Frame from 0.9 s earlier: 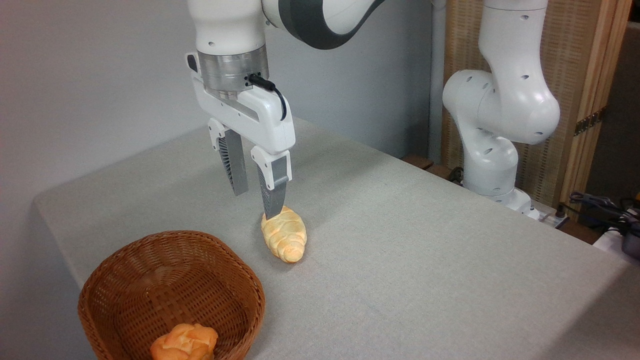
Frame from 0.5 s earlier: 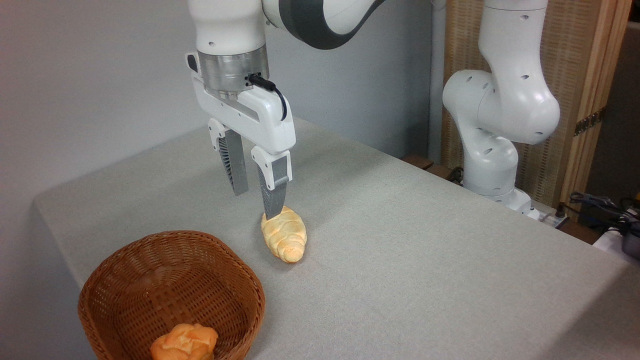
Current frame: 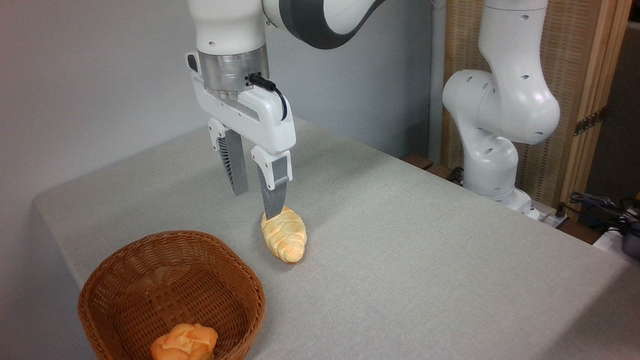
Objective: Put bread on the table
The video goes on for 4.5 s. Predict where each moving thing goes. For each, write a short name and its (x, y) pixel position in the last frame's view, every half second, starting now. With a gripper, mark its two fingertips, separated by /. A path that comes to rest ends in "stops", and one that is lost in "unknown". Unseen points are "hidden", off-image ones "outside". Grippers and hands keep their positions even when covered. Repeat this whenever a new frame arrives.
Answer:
orange knotted bread roll: (184, 348) (184, 348) (184, 348) (184, 348) (182, 348) (181, 348) (178, 349) (174, 319) (236, 242) (265, 216)
robot gripper: (241, 193)/(273, 217) (232, 189)/(264, 213) (193, 220)/(225, 248) (172, 286)/(207, 317) (171, 303)/(206, 334) (170, 321)/(205, 350) (171, 334)/(199, 359) (171, 305)/(193, 324) (233, 227)/(253, 245) (264, 205)/(280, 219)

